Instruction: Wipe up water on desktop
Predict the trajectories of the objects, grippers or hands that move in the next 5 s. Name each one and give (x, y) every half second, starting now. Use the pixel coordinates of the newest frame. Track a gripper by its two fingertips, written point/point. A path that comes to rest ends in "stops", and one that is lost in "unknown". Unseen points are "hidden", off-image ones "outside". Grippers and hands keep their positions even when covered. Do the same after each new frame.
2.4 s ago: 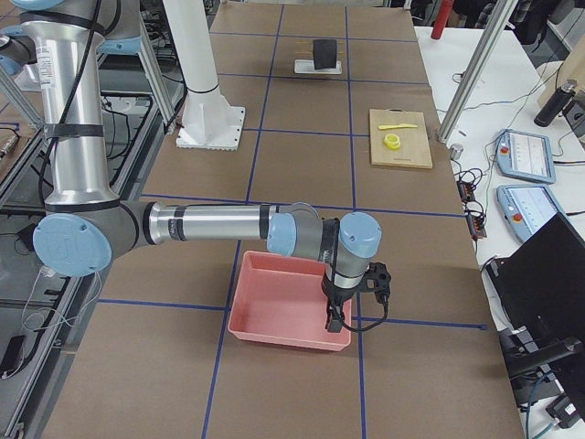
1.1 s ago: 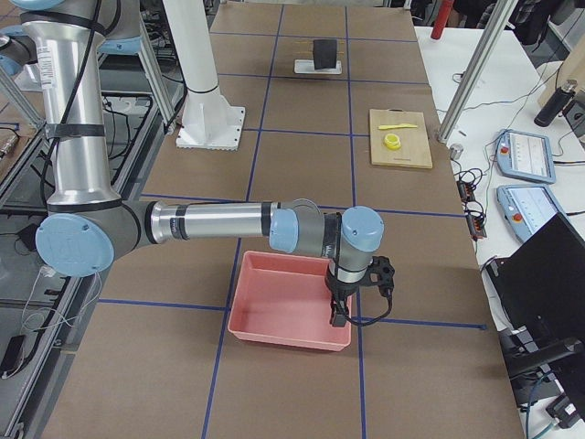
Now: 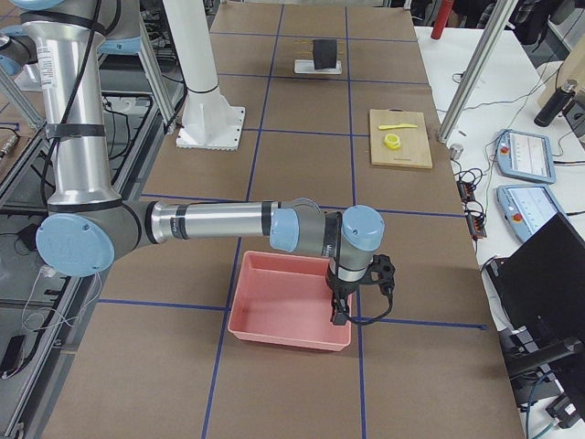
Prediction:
robot's left gripper: outside outside outside outside outside outside outside (336, 8)/(338, 13) (328, 29)/(332, 33) (324, 38)/(327, 42) (323, 42)/(326, 45)
robot's right gripper: (332, 287)/(334, 320) (332, 285)/(334, 318) (332, 285)/(334, 318) (332, 285)/(334, 317) (331, 284)/(334, 317) (332, 278)/(335, 311) (334, 274)/(338, 306) (335, 273)/(339, 305) (335, 270)/(339, 302) (342, 261)/(344, 292) (345, 258)/(347, 289)

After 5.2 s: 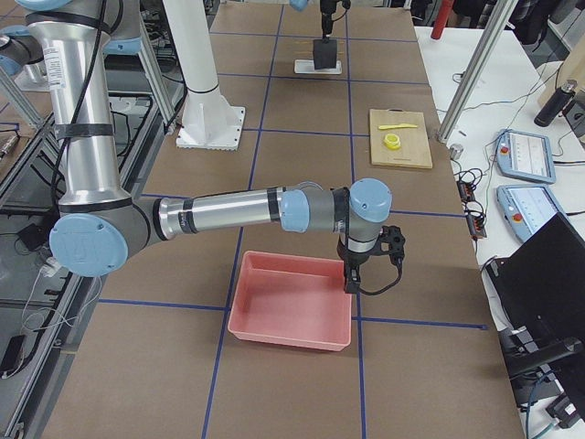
dark grey cloth: (324, 53) (327, 45) (330, 36) (332, 28) (333, 44) (333, 62) (333, 80) (329, 86) (324, 90) (319, 94) (313, 102)
robot's left gripper: (323, 42)/(325, 45) (324, 44)/(324, 44) (326, 37)/(326, 37) (333, 18)/(334, 18) (347, 21)/(348, 21) (346, 48)/(347, 48) (334, 74)/(335, 74) (328, 87)/(329, 87) (326, 88)/(327, 89) (319, 88)/(320, 88) (312, 93)/(312, 93)
robot's right gripper: (345, 258)/(347, 289) (345, 257)/(347, 288) (346, 253)/(349, 284) (350, 234)/(354, 264) (353, 184)/(365, 210) (341, 128)/(355, 149) (318, 103)/(331, 120) (302, 93)/(316, 108) (302, 95)/(315, 110) stops

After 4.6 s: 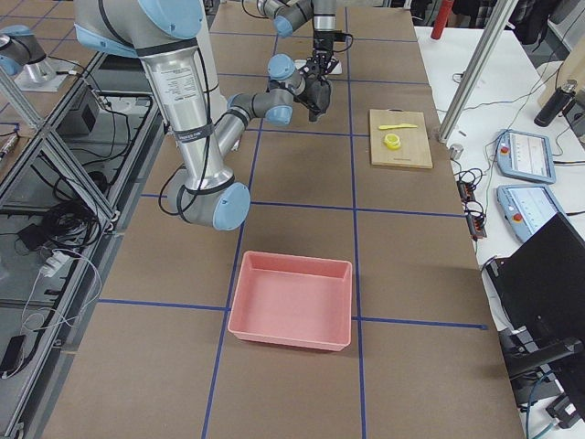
dark grey cloth: (318, 95) (312, 104) (311, 105) (312, 105) (312, 106) (314, 121) (315, 135) (317, 149) (326, 179) (326, 197) (322, 209)
robot's left gripper: (317, 89)/(318, 89) (311, 94)/(312, 94) (310, 95)/(311, 96) (311, 96)/(311, 96) (311, 96)/(311, 96) (308, 92)/(318, 94) (316, 80)/(333, 83) (326, 68)/(340, 71) (334, 49)/(342, 56) (342, 32)/(346, 41) (342, 31)/(345, 41)
robot's right gripper: (302, 98)/(316, 113) (303, 99)/(316, 113) (306, 103)/(312, 109) (306, 103)/(311, 108) (308, 106)/(309, 106) (308, 106)/(308, 107) (305, 119)/(305, 119) (313, 140)/(313, 141) (322, 166)/(323, 167) (331, 195)/(332, 195) (327, 212)/(328, 212)

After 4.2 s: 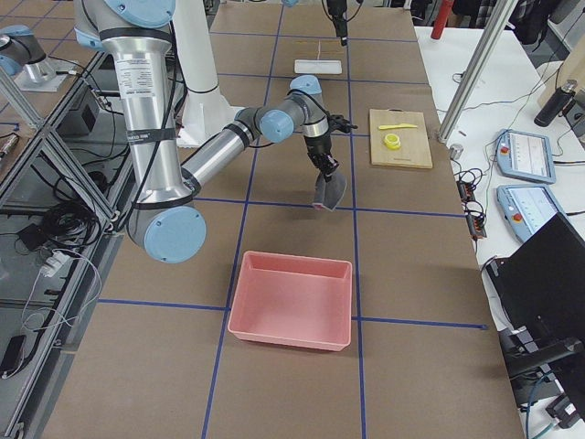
dark grey cloth: (329, 190) (325, 202) (321, 213) (315, 221) (306, 214) (297, 208) (302, 211) (329, 227) (321, 225) (300, 217) (278, 208)
robot's left gripper: (338, 42)/(343, 50) (342, 31)/(346, 40) (342, 29)/(344, 39) (342, 12)/(340, 24) outside/(340, 7) outside/(330, 5) outside/(328, 5) stops
robot's right gripper: (326, 178)/(327, 178) (331, 204)/(332, 204) (323, 215)/(324, 215) (310, 209)/(311, 209) (291, 193)/(291, 193) (282, 186)/(282, 186) (303, 209)/(303, 209) (332, 224)/(332, 224) (325, 218)/(326, 219) (292, 214)/(292, 214) (273, 198)/(273, 198)

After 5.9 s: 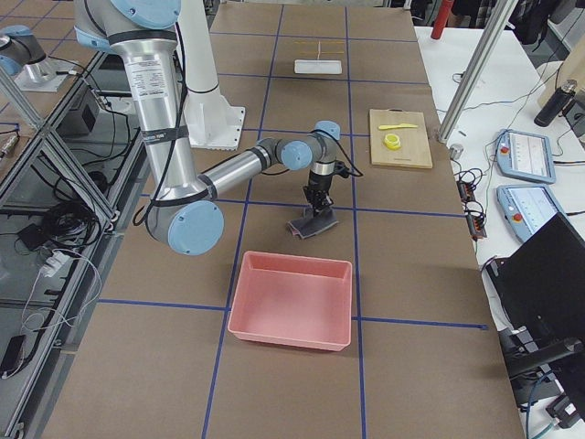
dark grey cloth: (313, 222) (338, 204) (346, 204) (319, 242) (291, 281) (288, 292) (291, 297) stops
robot's left gripper: outside/(328, 3) outside/(328, 3) outside/(327, 2) outside/(324, 2) outside/(322, 3) outside/(322, 3) outside stops
robot's right gripper: (313, 215)/(313, 215) (339, 206)/(340, 206) (352, 186)/(352, 186) (322, 241)/(323, 242) (285, 277)/(286, 278) (297, 278)/(303, 294) (318, 277)/(322, 308) (325, 272)/(326, 303) (325, 266)/(326, 297) stops

